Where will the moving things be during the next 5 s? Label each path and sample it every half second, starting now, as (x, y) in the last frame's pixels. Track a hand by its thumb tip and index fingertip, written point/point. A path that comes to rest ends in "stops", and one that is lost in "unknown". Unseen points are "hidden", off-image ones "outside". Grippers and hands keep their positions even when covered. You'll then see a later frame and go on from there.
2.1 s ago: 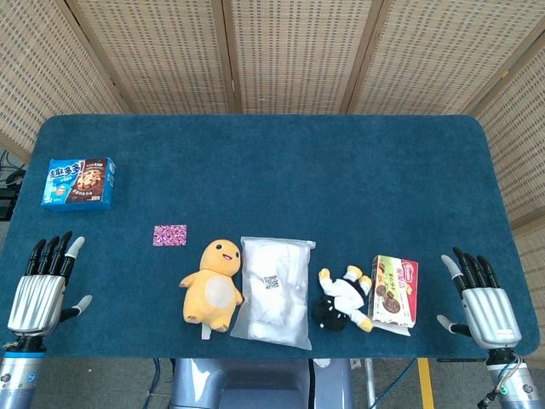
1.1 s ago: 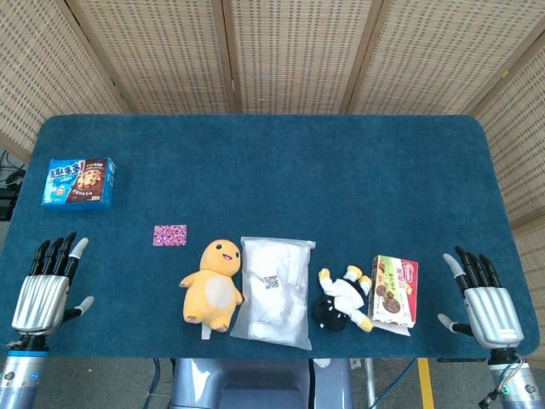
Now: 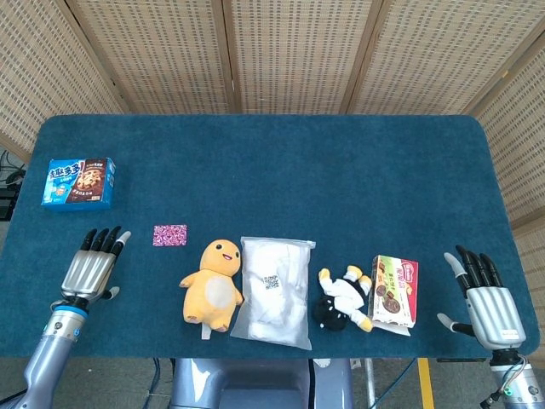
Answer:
pink patterned card: (169, 235) (169, 235) (169, 235) (169, 235) (168, 235) (157, 235) (133, 237) (119, 239) stops
left robot hand: (118, 289)/(129, 233) (133, 269)/(146, 231) (145, 267)/(159, 231) (157, 267)/(170, 231) (165, 267)/(177, 234) (155, 268)/(167, 235) (131, 270)/(141, 236) (111, 270)/(120, 234) (133, 265)/(144, 228) (152, 267)/(163, 231) (156, 268)/(168, 233)

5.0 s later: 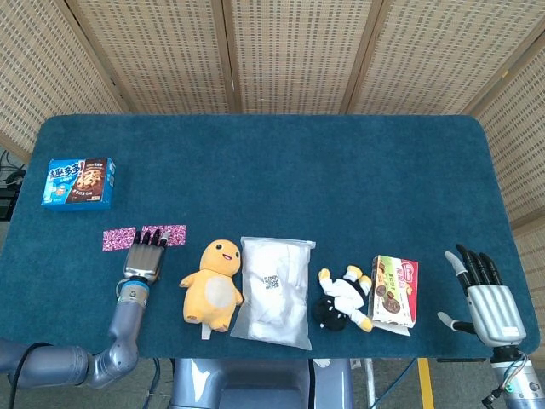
pink patterned card: (158, 236) (146, 247) (145, 257) stops
left robot hand: (156, 268)/(168, 233) (146, 277)/(159, 243) (144, 289)/(158, 253) (149, 293)/(162, 257) (153, 289)/(164, 250) (165, 270)/(172, 220) (170, 250)/(174, 211) (171, 247)/(173, 211) (172, 248)/(172, 213) stops

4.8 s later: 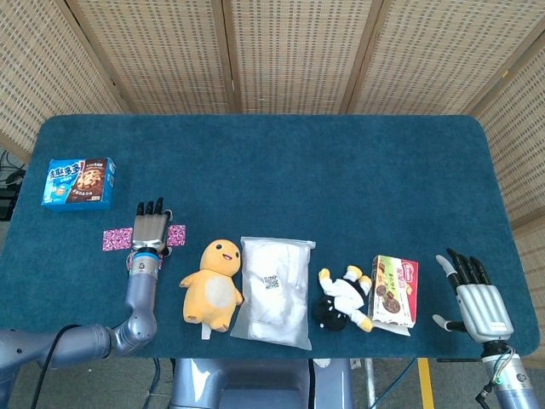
pink patterned card: (169, 235) (169, 235) (169, 235) (169, 235) (169, 235) (169, 235) (169, 235) (167, 234) (162, 229) (142, 227) (121, 231)
left robot hand: (170, 247)/(171, 216) (170, 247)/(171, 217) (170, 247)/(170, 219) (170, 247)/(169, 222) (170, 247)/(169, 223) (170, 247)/(169, 223) (169, 247)/(169, 223) (168, 246)/(167, 223) (161, 241)/(161, 218) (141, 238)/(141, 216) (120, 243)/(118, 220)

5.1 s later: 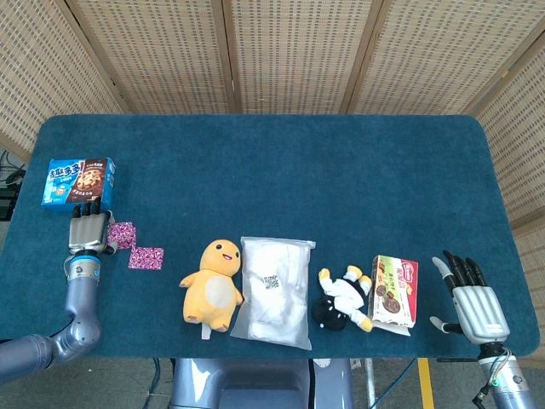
left robot hand: (116, 244)/(113, 222) (118, 248)/(115, 226) (115, 249)/(111, 228) (115, 248)/(111, 226) (115, 248)/(111, 225) (117, 249)/(113, 222) (124, 254)/(122, 225) (135, 273)/(138, 242) (140, 273)/(141, 243) (143, 272)/(145, 243) (145, 271)/(149, 243)

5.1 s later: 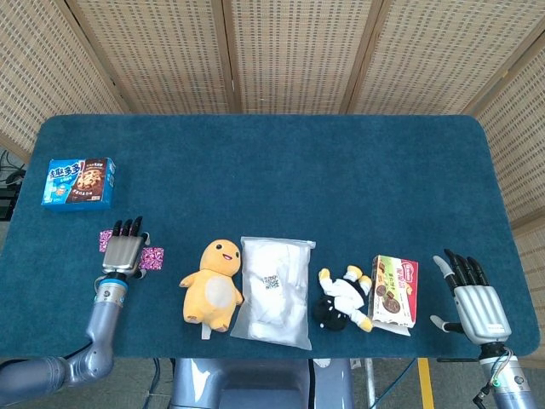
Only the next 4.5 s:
pink patterned card: (146, 258) (146, 258) (146, 259) (146, 259) (144, 251) (123, 241) (111, 237) stops
left robot hand: (145, 271)/(149, 243) (146, 271)/(149, 244) (146, 271)/(149, 247) (146, 271)/(148, 247) (143, 263)/(144, 239) (123, 252)/(121, 228) (112, 248)/(109, 225) (112, 247)/(109, 225) (112, 248)/(108, 221) (118, 248)/(114, 208)

